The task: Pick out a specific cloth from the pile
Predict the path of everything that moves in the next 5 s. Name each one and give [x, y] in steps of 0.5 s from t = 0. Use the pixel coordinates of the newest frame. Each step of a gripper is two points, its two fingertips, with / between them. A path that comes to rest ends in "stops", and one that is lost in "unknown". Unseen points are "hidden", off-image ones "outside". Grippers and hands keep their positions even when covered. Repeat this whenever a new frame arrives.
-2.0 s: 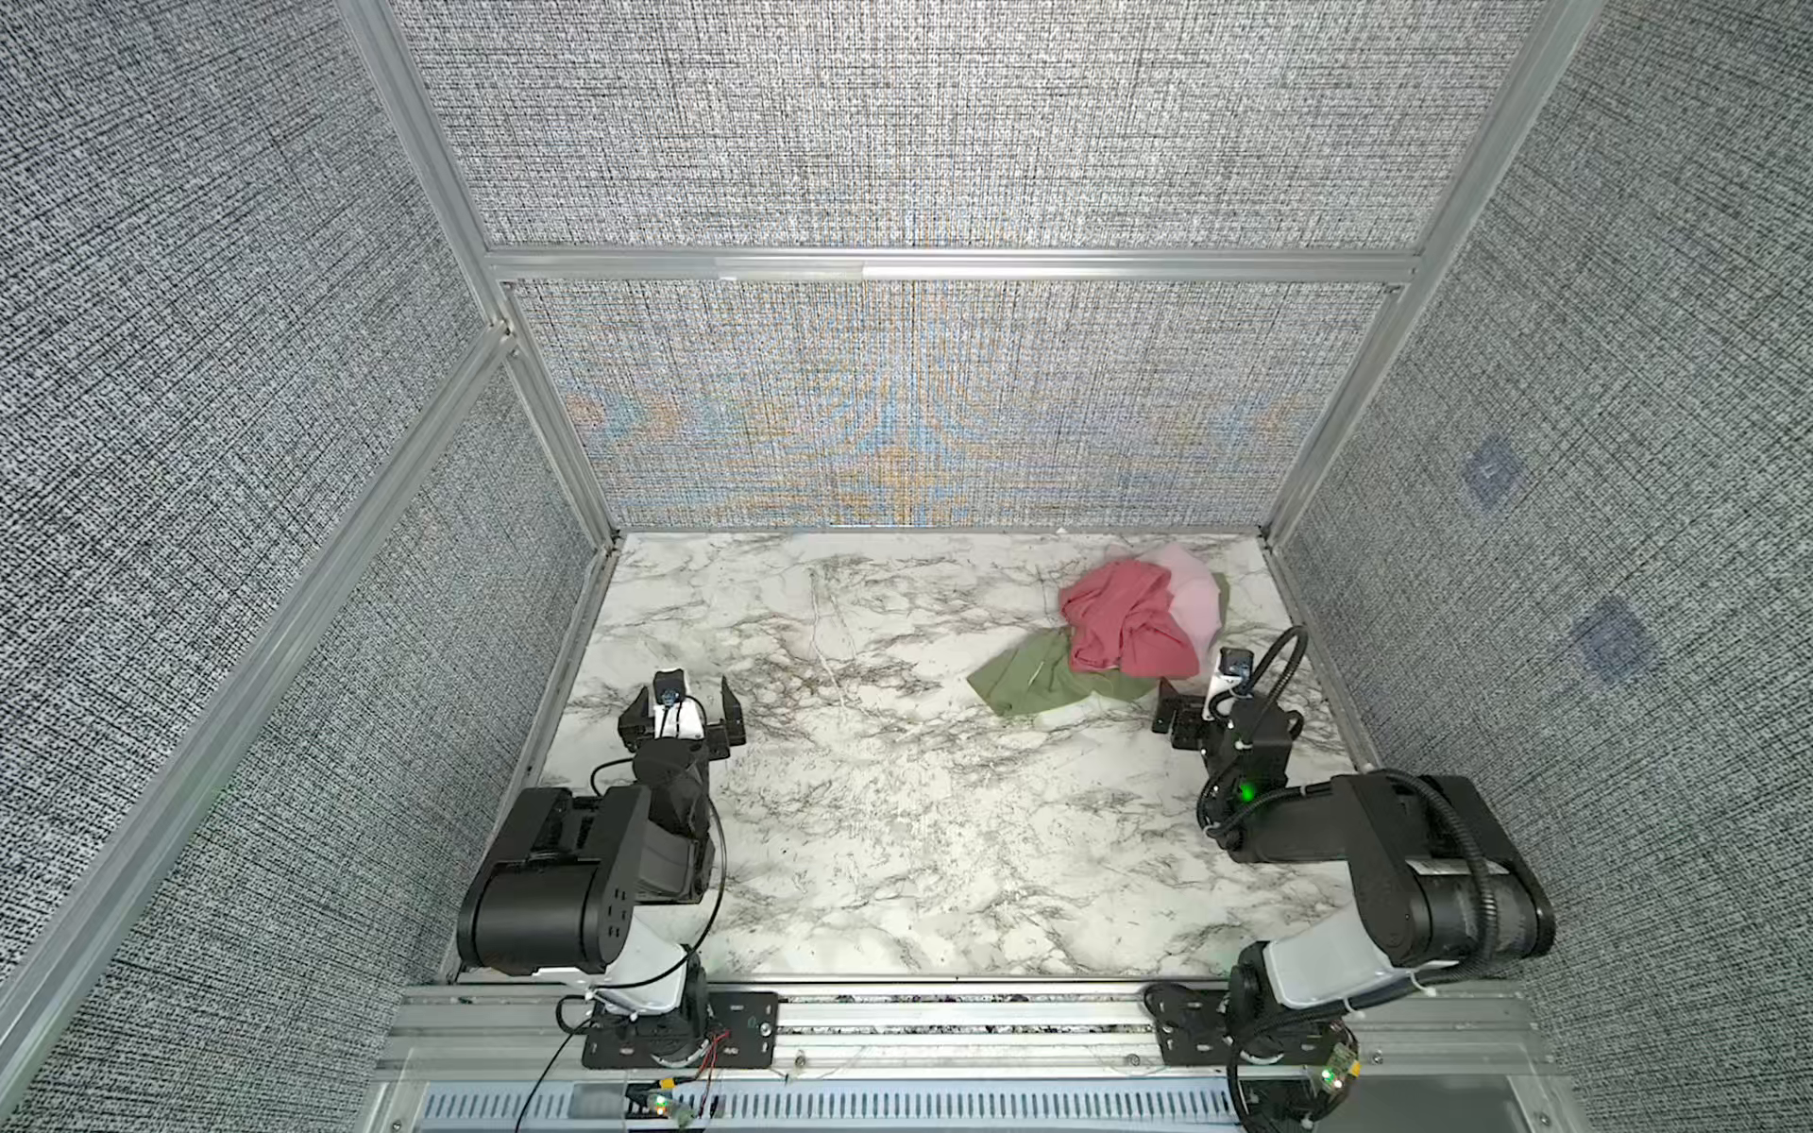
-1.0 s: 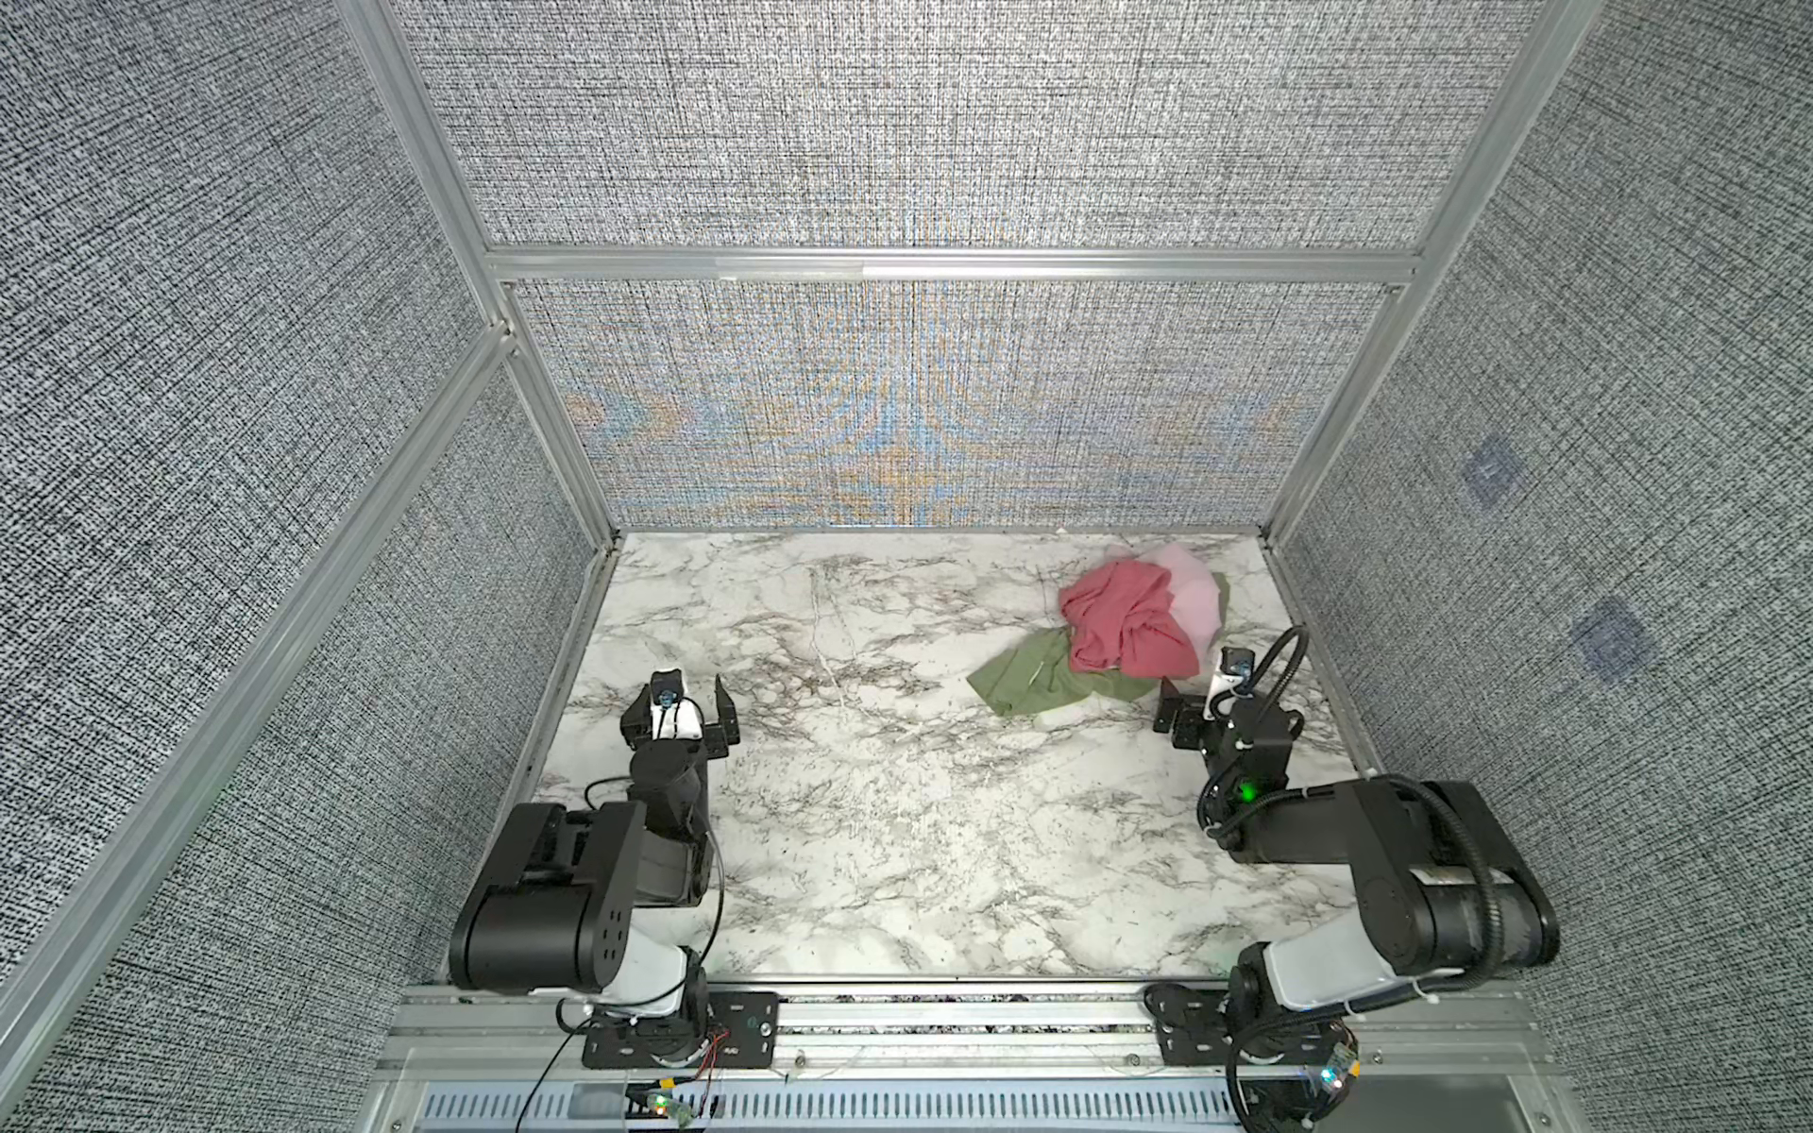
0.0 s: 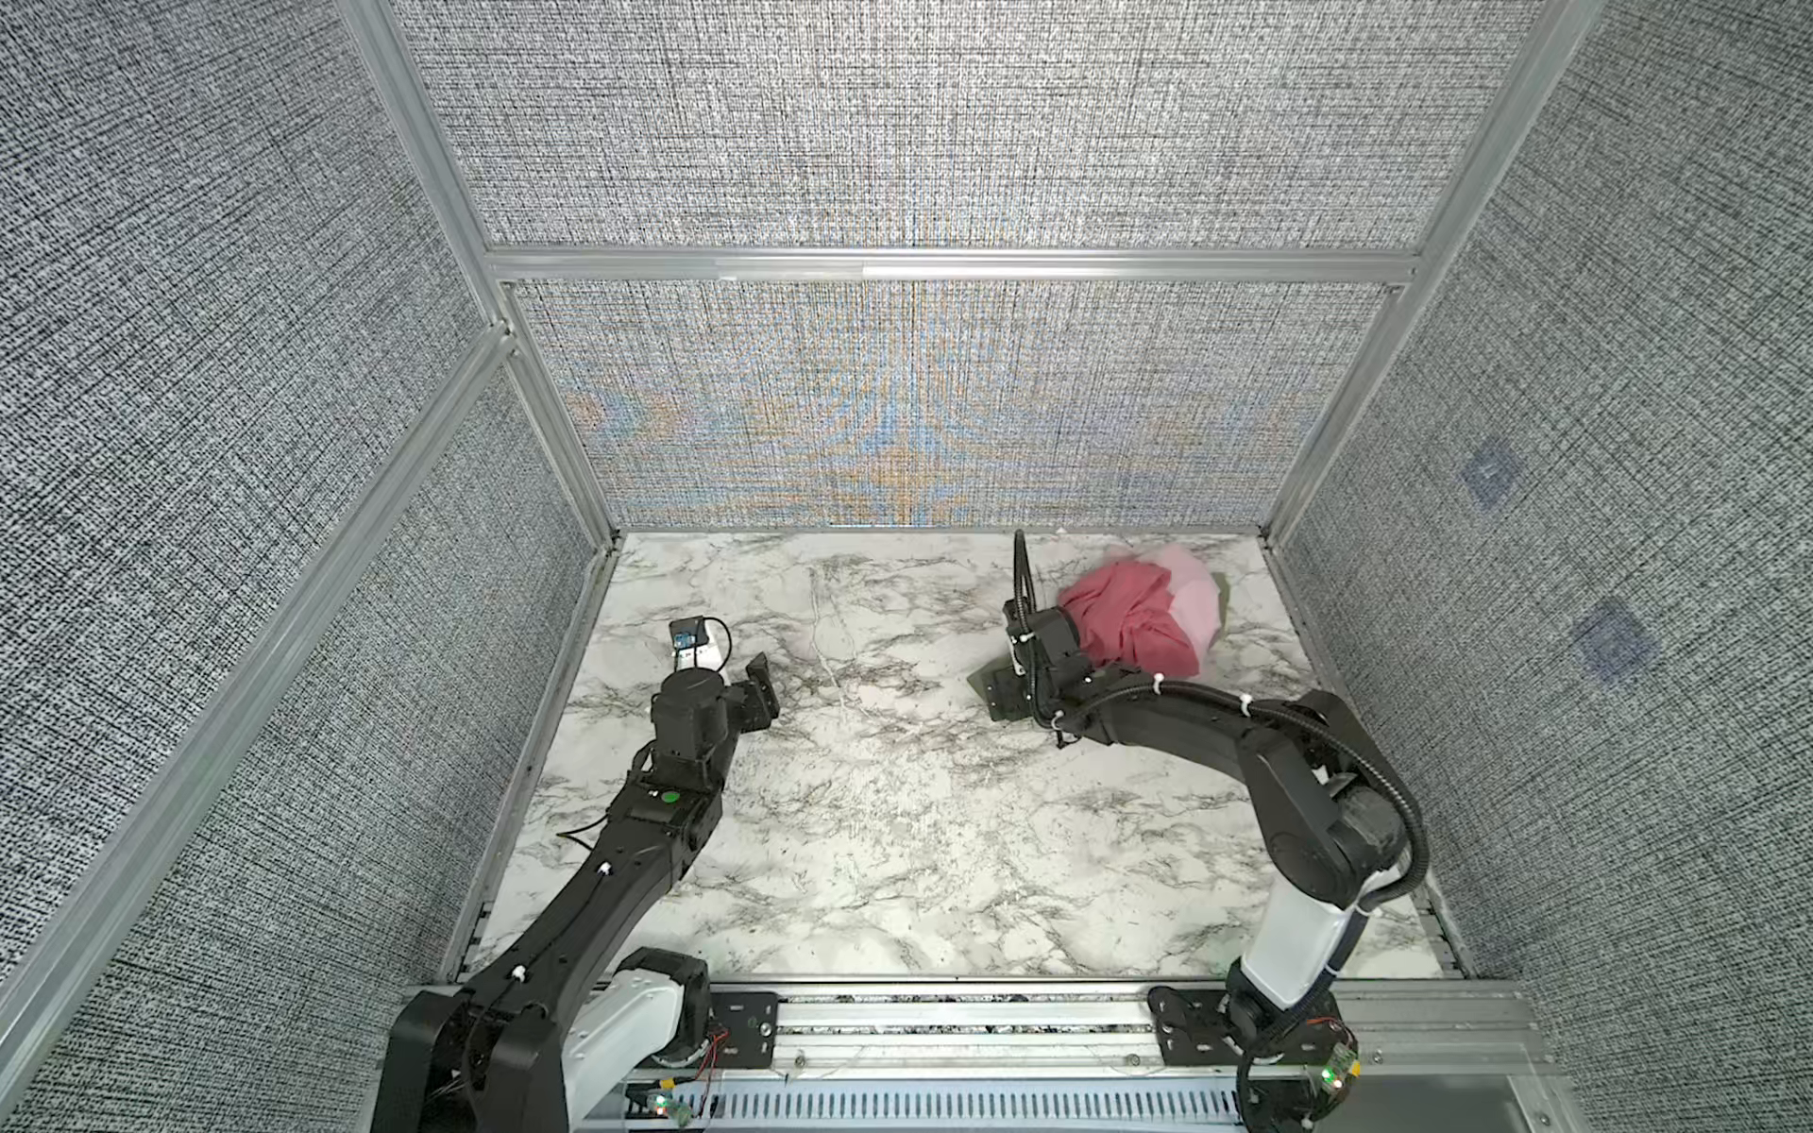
green cloth: [1088, 654] [1088, 654] [1091, 651] [1102, 623] [1113, 600] [1113, 600] [1110, 584] [981, 604] [882, 666] [828, 714] [818, 733]
red cloth: [1125, 620] [1125, 620] [1125, 617] [1142, 606] [1159, 605] [1172, 600] stops
light pink cloth: [1176, 600] [1176, 600] [1176, 600] [1166, 603] [1124, 615] [1105, 615] stops
left gripper: [685, 660]/[759, 654] [685, 666]/[759, 663] [683, 666]/[756, 663] [680, 658]/[759, 652] [679, 647]/[759, 641] [674, 640]/[759, 631] [660, 632]/[751, 617] [611, 638]/[708, 622] [576, 654]/[675, 633] [557, 668]/[658, 645] [577, 666]/[675, 651]
right gripper: [980, 700]/[1003, 663] [980, 691]/[989, 677] [997, 668]/[1003, 660] [1064, 571]/[1072, 565] [1131, 499]/[1139, 493] [1148, 443]/[1154, 435] [1127, 391]/[1136, 382] [982, 420]/[988, 411] [830, 494]/[836, 486] [713, 607]/[718, 599] [693, 675]/[710, 653]

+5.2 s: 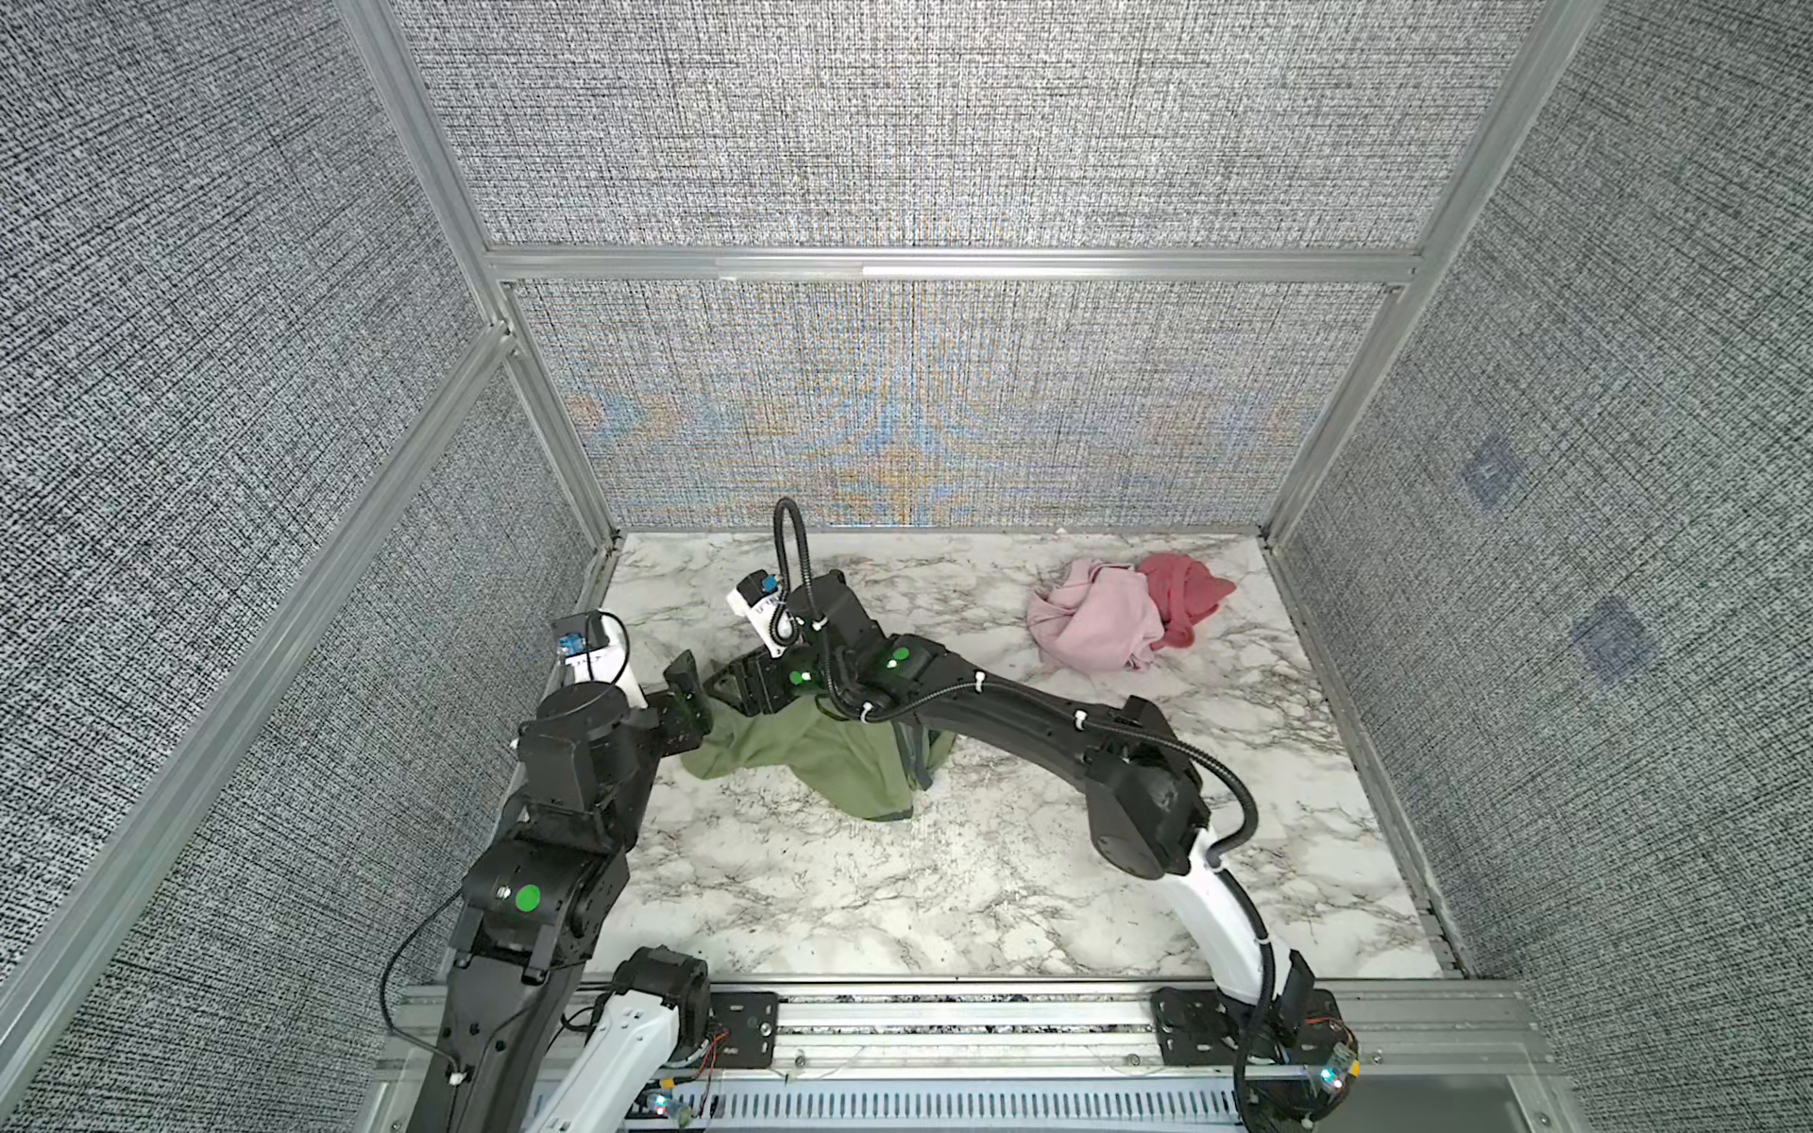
green cloth: [819, 736] [819, 734] [819, 734] [819, 734] [819, 734] [845, 723] [866, 712] [836, 721] [821, 728] stops
left gripper: [589, 663]/[685, 651] [694, 674]/[779, 671] [838, 713]/[897, 719] [925, 734]/[962, 743] [937, 744]/[950, 748] [944, 718]/[956, 721] [934, 685]/[945, 687] [821, 690]/[832, 693] [745, 706]/[763, 708] [729, 716]/[767, 716] [741, 759]/[799, 762]
right gripper: [700, 688]/[722, 660] [850, 700]/[878, 674] [966, 710]/[988, 696] [1026, 724]/[1042, 715] [1036, 728]/[1048, 719] [1037, 724]/[1048, 715] [1035, 718]/[1046, 710] [1019, 706]/[1031, 699] stops

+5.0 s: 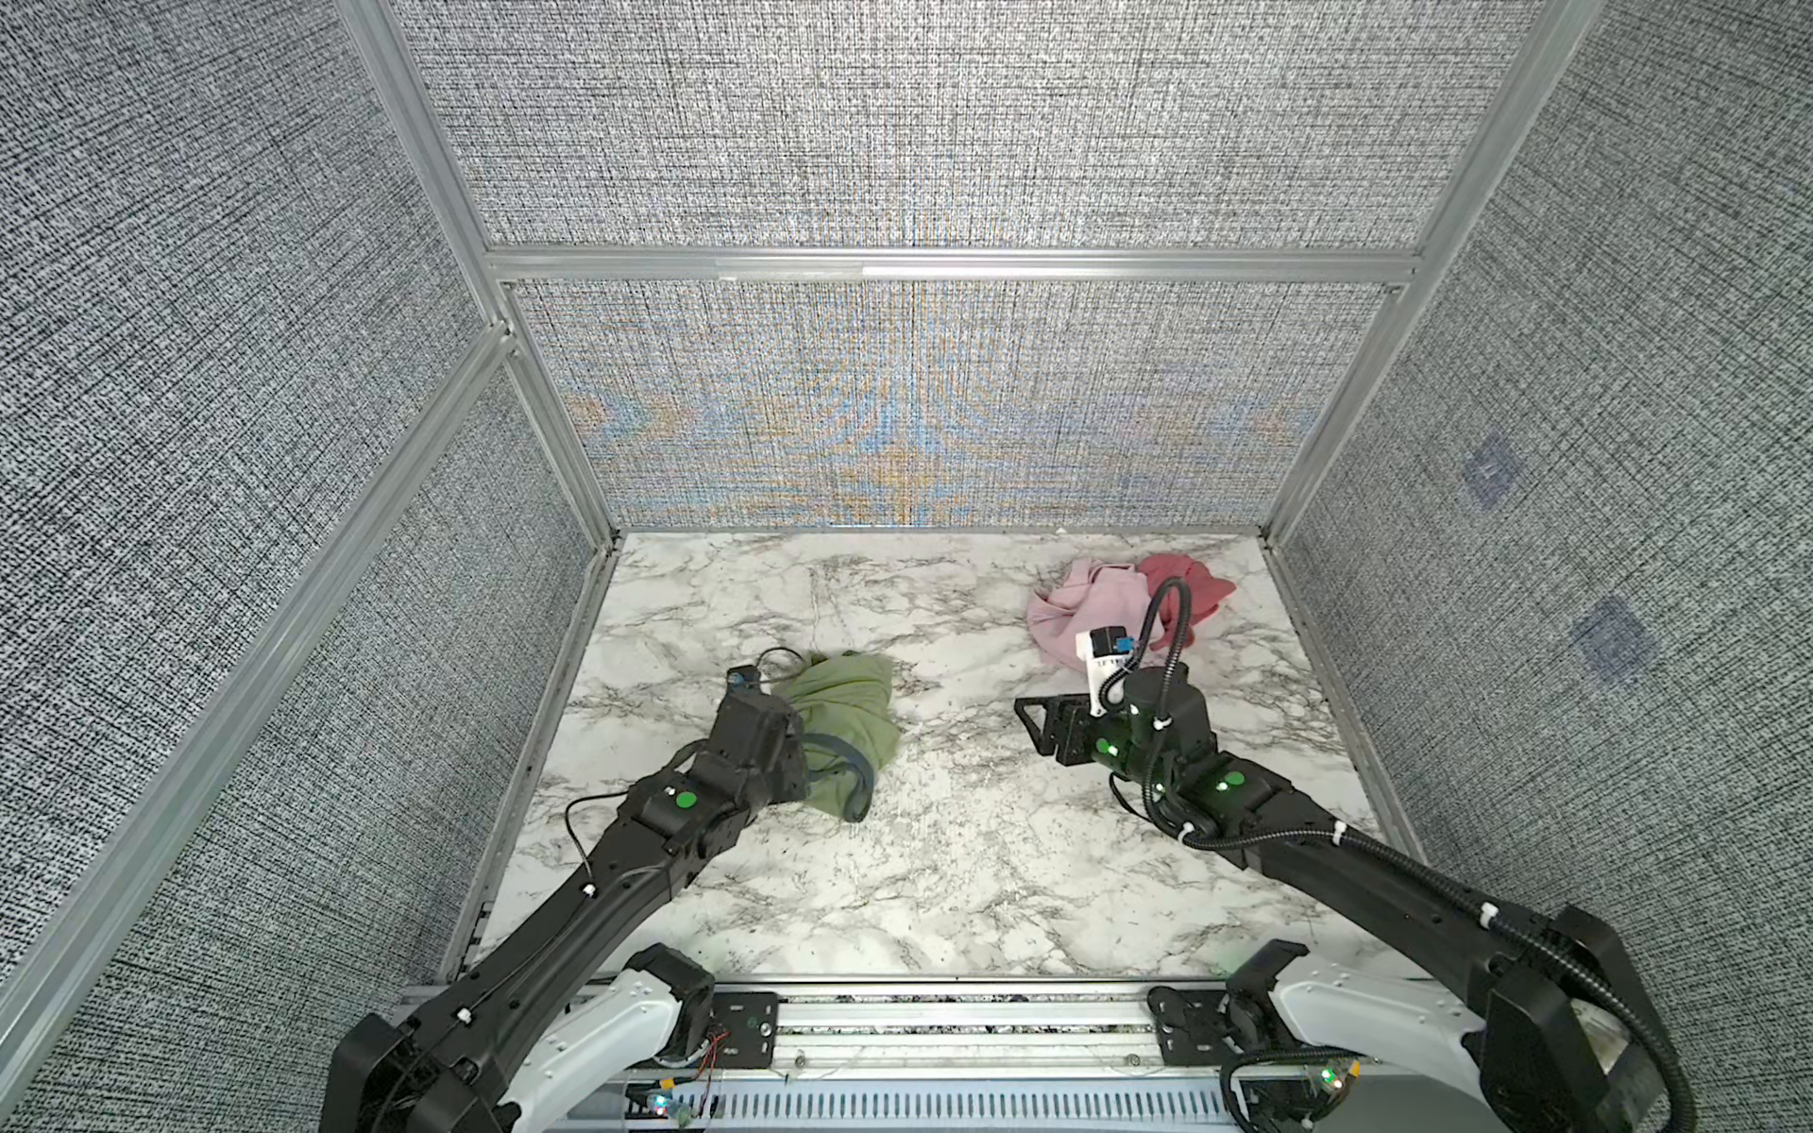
left gripper: [742, 762]/[802, 765] [800, 823]/[851, 829] [835, 821]/[861, 825] [841, 806]/[852, 809] [833, 743]/[844, 746] [822, 674]/[834, 677] [806, 646]/[818, 649] [794, 654]/[820, 658] [785, 670]/[836, 676] [803, 709]/[856, 715] [819, 732]/[851, 737]

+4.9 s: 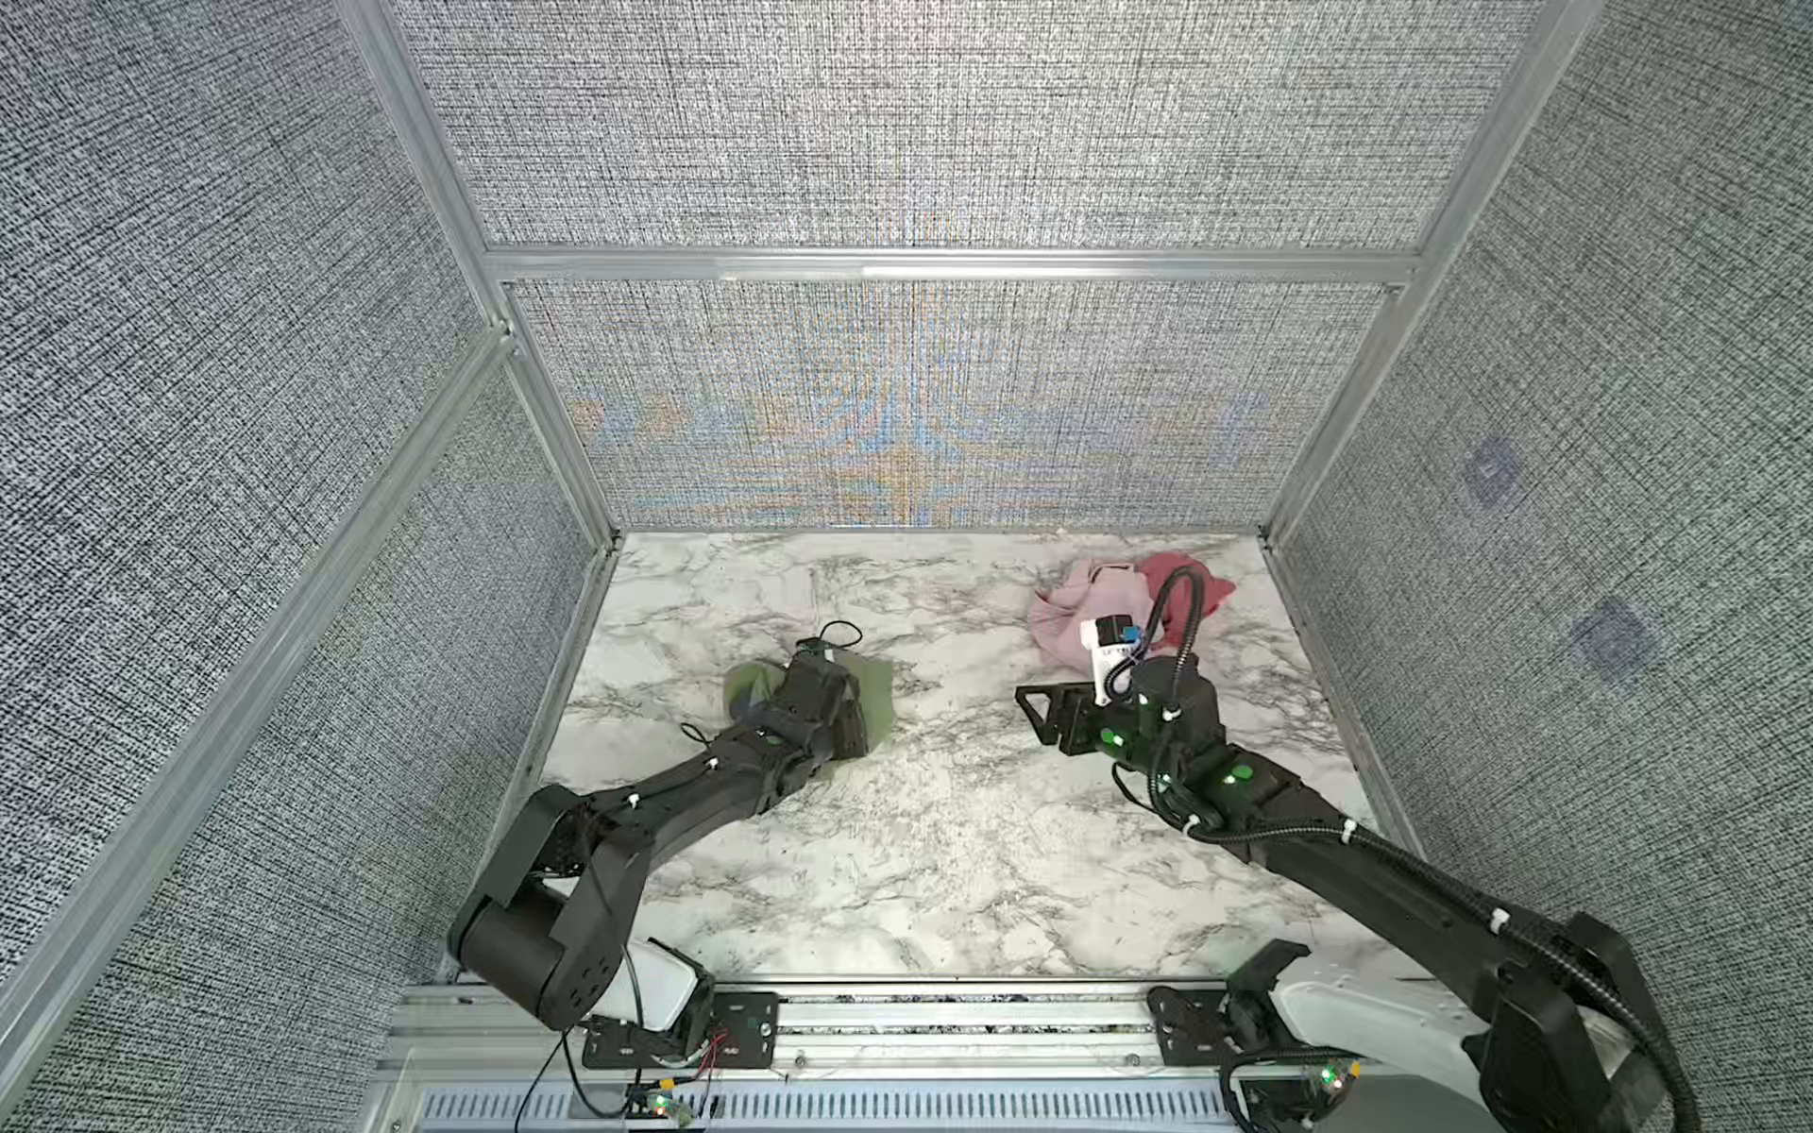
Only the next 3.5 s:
green cloth: [810, 705] [776, 688] [733, 663] stops
left gripper: [827, 734]/[858, 739] [771, 722]/[802, 725] [678, 699]/[713, 701] [650, 690]/[707, 688] [636, 697]/[703, 689] [626, 706]/[697, 695] [633, 710]/[707, 704] [649, 698]/[727, 687]
right gripper: [1014, 691]/[1025, 685] [1009, 688]/[1020, 680] [1009, 685]/[1020, 677] [1037, 681]/[1053, 674] [1111, 684]/[1136, 678] [1187, 694]/[1219, 692] [1180, 688]/[1236, 696] [1167, 679]/[1241, 688]

